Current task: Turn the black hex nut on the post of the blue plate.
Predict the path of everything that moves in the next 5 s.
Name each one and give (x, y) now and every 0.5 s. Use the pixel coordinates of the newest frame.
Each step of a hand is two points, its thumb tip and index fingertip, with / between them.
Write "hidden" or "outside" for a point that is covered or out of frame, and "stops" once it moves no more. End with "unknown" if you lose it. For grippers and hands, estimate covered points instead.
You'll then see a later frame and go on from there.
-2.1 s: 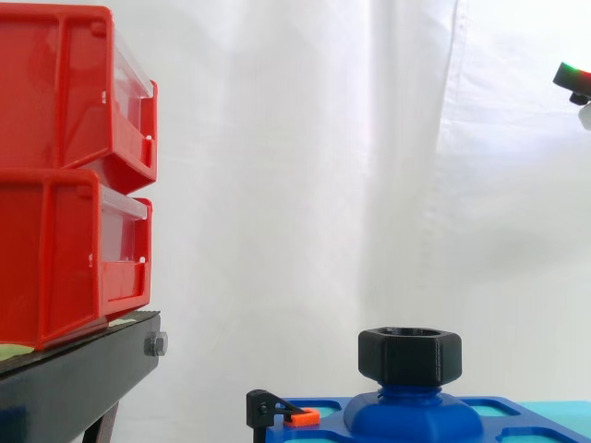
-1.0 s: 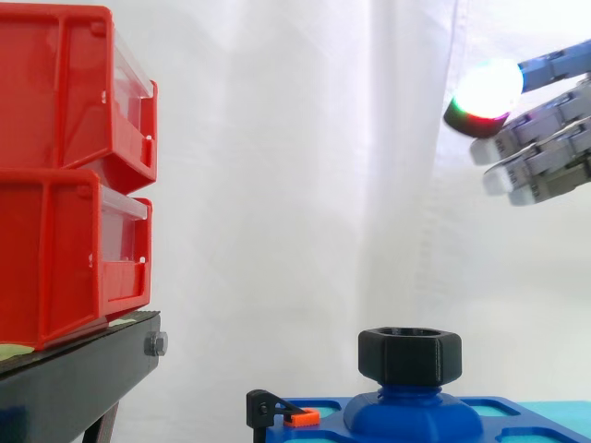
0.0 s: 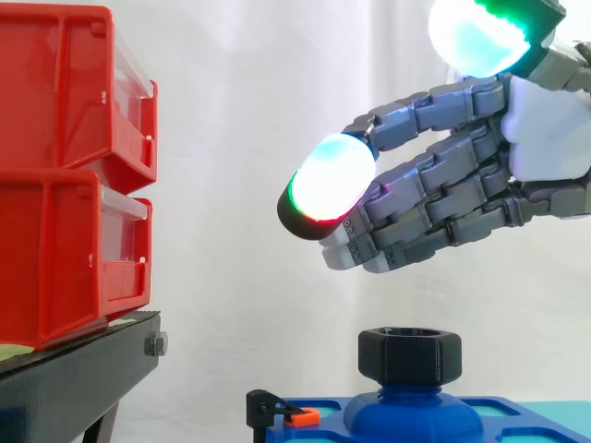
five-fingered robot hand: (445, 42)/(307, 219) (452, 67)/(307, 244) (452, 148)/(312, 290) (446, 194)/(304, 325) (442, 241)/(301, 359) (450, 283)/(316, 387) (461, 292)/(333, 383) (458, 291)/(333, 370) (453, 279)/(334, 350) (434, 227)/(325, 308) (409, 210)/(290, 302)

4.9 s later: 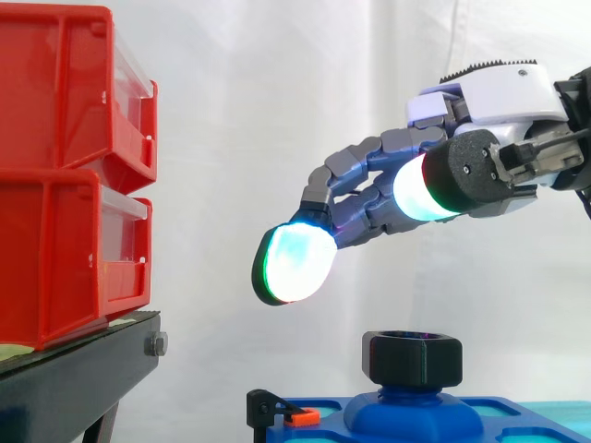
five-fingered robot hand: (404, 201)/(286, 293) (428, 243)/(305, 336) (451, 285)/(324, 379) (468, 318)/(338, 410) (460, 315)/(336, 397) (453, 312)/(334, 384) (440, 287)/(329, 357) (423, 247)/(322, 321) (416, 230)/(305, 317) (438, 263)/(330, 360) (460, 291)/(350, 383)

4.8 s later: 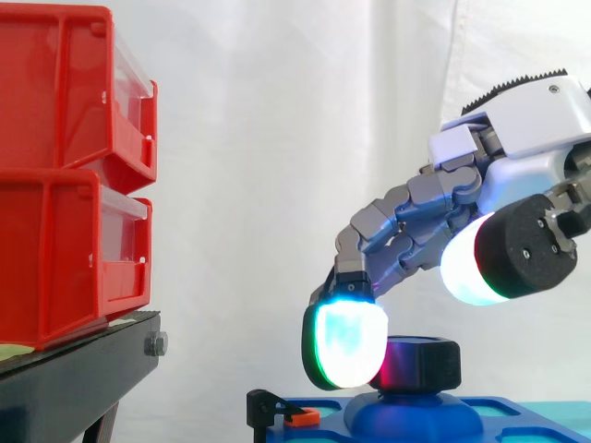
five-fingered robot hand: (454, 283)/(346, 379) (467, 303)/(356, 389) (461, 302)/(354, 379) (456, 302)/(352, 369) (448, 292)/(358, 354) (425, 243)/(338, 312) (416, 222)/(319, 308) (419, 229)/(316, 331) (432, 254)/(325, 354) (437, 263)/(330, 361) (440, 272)/(334, 368)

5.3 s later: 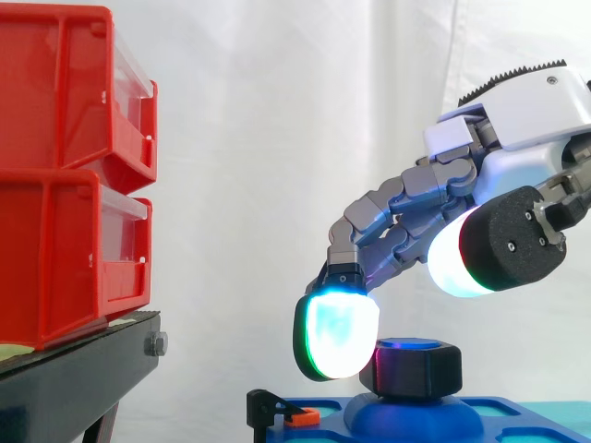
five-fingered robot hand: (441, 276)/(336, 371) (450, 322)/(341, 406) (446, 317)/(338, 401) (447, 315)/(340, 394) (449, 312)/(336, 379) (456, 306)/(349, 371) (450, 263)/(356, 337) (422, 224)/(323, 304) (417, 212)/(307, 305) (432, 245)/(317, 342) (432, 288)/(316, 381)

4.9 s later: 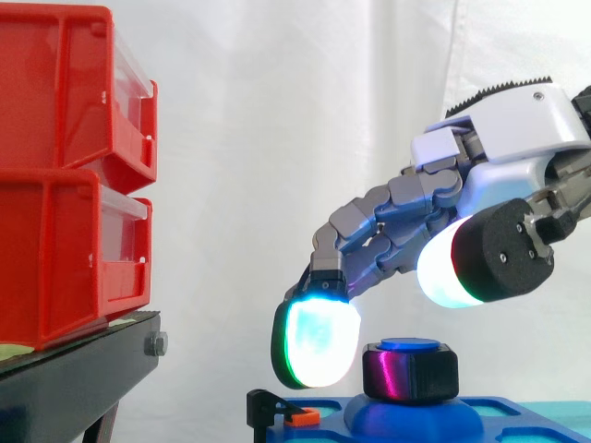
five-fingered robot hand: (431, 286)/(316, 378) (435, 303)/(321, 391) (443, 322)/(332, 399) (448, 325)/(336, 395) (447, 317)/(337, 384) (447, 306)/(338, 374) (450, 288)/(338, 368) (453, 270)/(337, 362) (455, 267)/(337, 363) (457, 274)/(338, 369) (450, 293)/(331, 383)

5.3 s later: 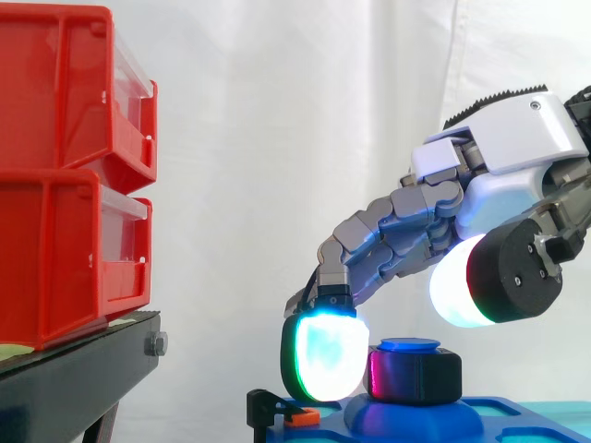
five-fingered robot hand: (444, 305)/(326, 393) (442, 307)/(327, 391) (438, 300)/(325, 381) (438, 294)/(330, 373) (442, 294)/(338, 369) (447, 293)/(345, 364) (434, 263)/(324, 339) (421, 233)/(302, 314) (425, 258)/(298, 321) (442, 320)/(305, 349) (458, 382)/(312, 377)

